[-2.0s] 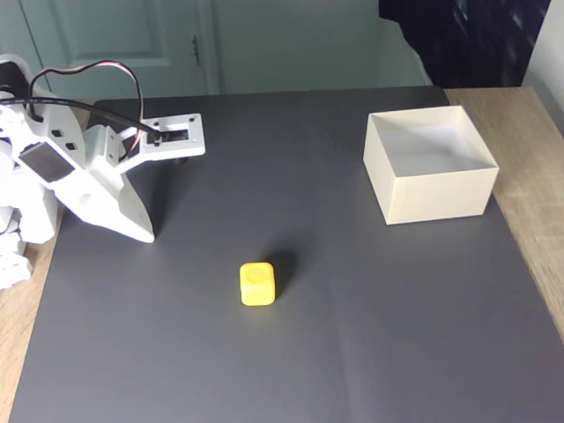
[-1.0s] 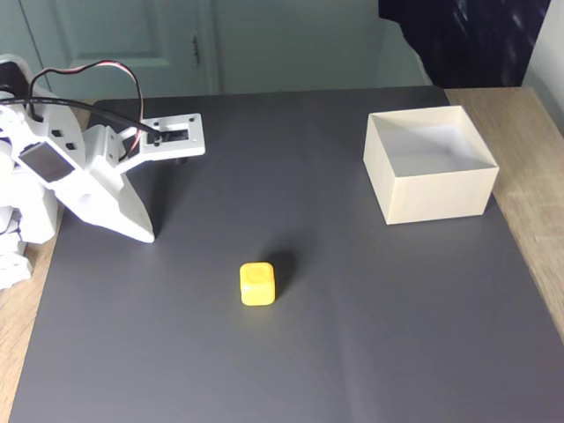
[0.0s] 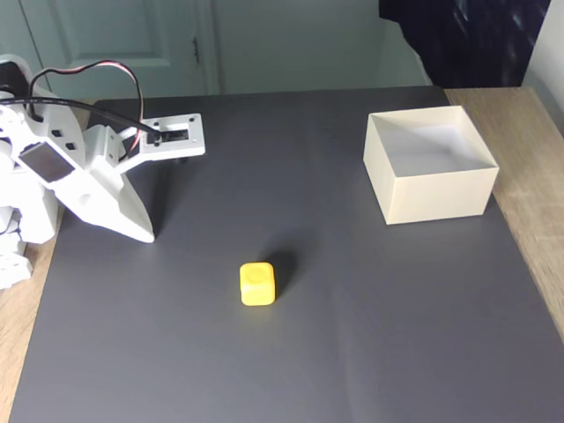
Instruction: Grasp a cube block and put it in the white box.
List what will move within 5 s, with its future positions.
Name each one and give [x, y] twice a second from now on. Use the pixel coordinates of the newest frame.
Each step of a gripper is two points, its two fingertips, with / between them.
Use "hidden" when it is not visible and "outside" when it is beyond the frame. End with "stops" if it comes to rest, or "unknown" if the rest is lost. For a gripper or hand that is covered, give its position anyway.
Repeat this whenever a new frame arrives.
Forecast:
gripper: [157, 241]/[157, 241] [157, 241]/[157, 241] [157, 241]/[157, 241] [157, 236]/[157, 236] [162, 243]/[163, 243] [191, 208]/[191, 208] [245, 203]/[246, 203] [277, 234]/[283, 230] [269, 262]/[294, 248] [267, 284]/[308, 265] [272, 300]/[317, 285]

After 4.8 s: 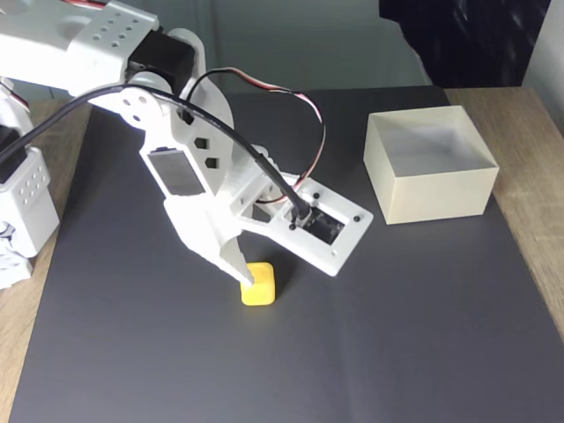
yellow cube block: [257, 284] [257, 284] [258, 284] [259, 285] [260, 286] [263, 286] [263, 286] [263, 286] [285, 224] [307, 162] [338, 105]
gripper: [272, 297]/[324, 275] [281, 298]/[327, 283] [251, 301]/[292, 291] [261, 304]/[304, 291] [267, 305]/[305, 292] [265, 299]/[317, 279] [258, 310]/[313, 289] [263, 327]/[309, 310] [268, 322]/[290, 314] [281, 266]/[299, 256] [363, 93]/[374, 74]

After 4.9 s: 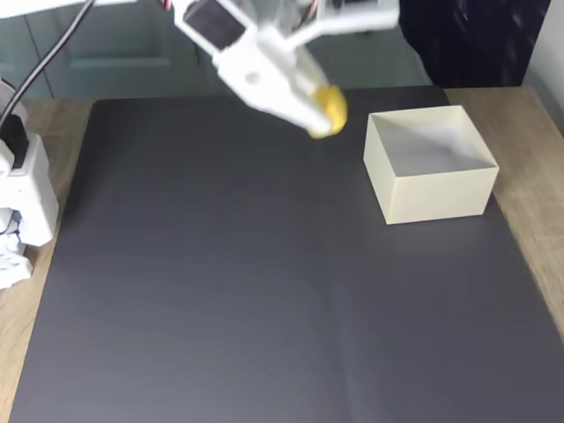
yellow cube block: [325, 112] [387, 77] [428, 69] [435, 102] [443, 139] [449, 165] stops
gripper: [345, 129]/[358, 111] [423, 25]/[431, 2] [464, 96]/[473, 76] [479, 119]/[488, 100] [475, 124]/[495, 81] [464, 133]/[479, 106] [441, 97]/[442, 96] [349, 68]/[349, 68] [259, 108]/[259, 108] [231, 147]/[232, 144] [212, 166]/[214, 160]

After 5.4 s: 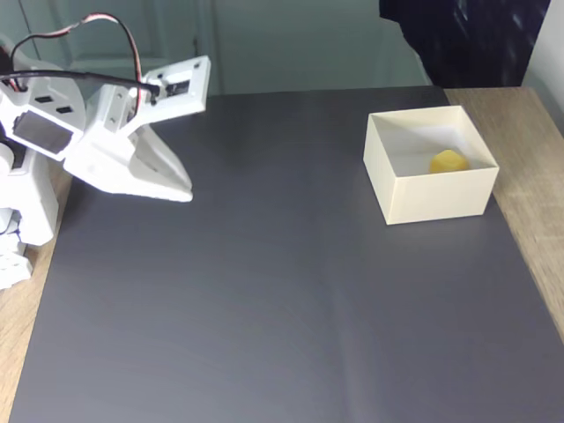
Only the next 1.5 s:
gripper: [203, 191]/[204, 189] [183, 224]/[184, 222] [162, 249]/[169, 242] [158, 246]/[166, 239]

